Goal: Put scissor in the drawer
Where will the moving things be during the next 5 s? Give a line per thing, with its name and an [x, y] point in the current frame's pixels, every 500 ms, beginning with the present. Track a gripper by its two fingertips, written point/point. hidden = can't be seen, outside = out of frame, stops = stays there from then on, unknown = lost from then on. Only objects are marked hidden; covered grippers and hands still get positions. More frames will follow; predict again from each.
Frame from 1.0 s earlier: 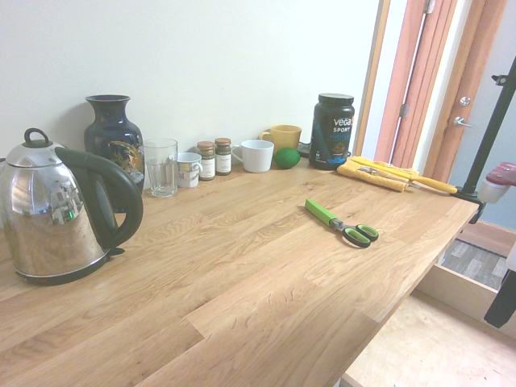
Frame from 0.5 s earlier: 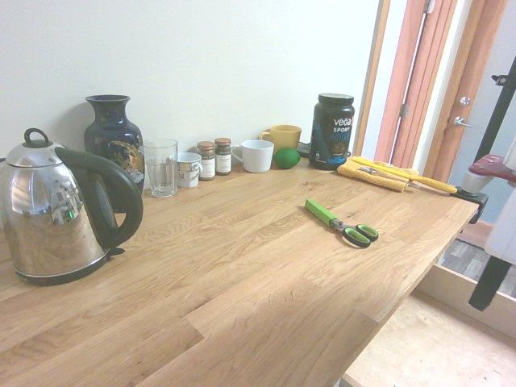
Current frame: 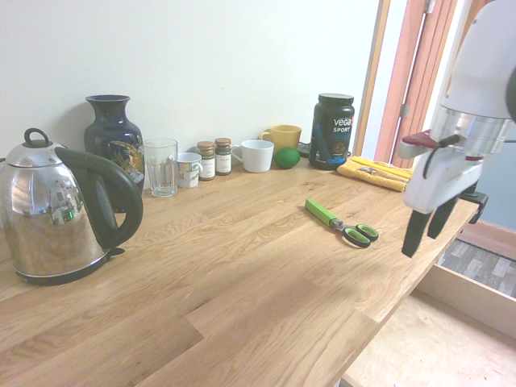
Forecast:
green and black scissors: [342, 224] [342, 224] [342, 224] [342, 224] [342, 224] [348, 226] [353, 228] [355, 219] [376, 199] [424, 195] [492, 225]
robot gripper: [407, 255]/[432, 236] [360, 233]/[387, 219] [339, 233]/[366, 220] [336, 239]/[363, 226] [335, 235]/[360, 224] [339, 235]/[355, 227] [343, 234]/[351, 230] [343, 225]/[352, 221] [361, 205]/[370, 201] [408, 201]/[418, 196] [491, 231]/[500, 223]

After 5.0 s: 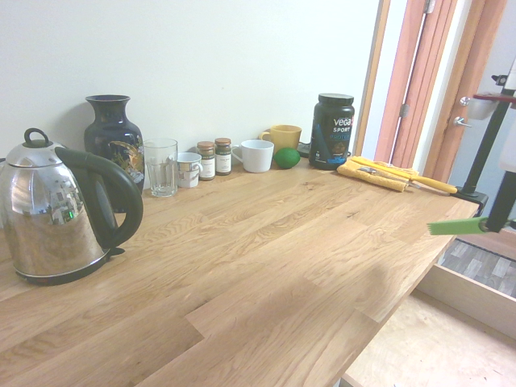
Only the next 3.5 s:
green and black scissors: [492, 225] [514, 278] [509, 331] [478, 370] [469, 373] [461, 379] [458, 382] [457, 383]
robot gripper: [491, 231]/[500, 223] outside outside [477, 380]/[484, 371] [469, 384]/[474, 374] [461, 385]/[467, 380] [456, 385]/[470, 375] [454, 385]/[471, 371]

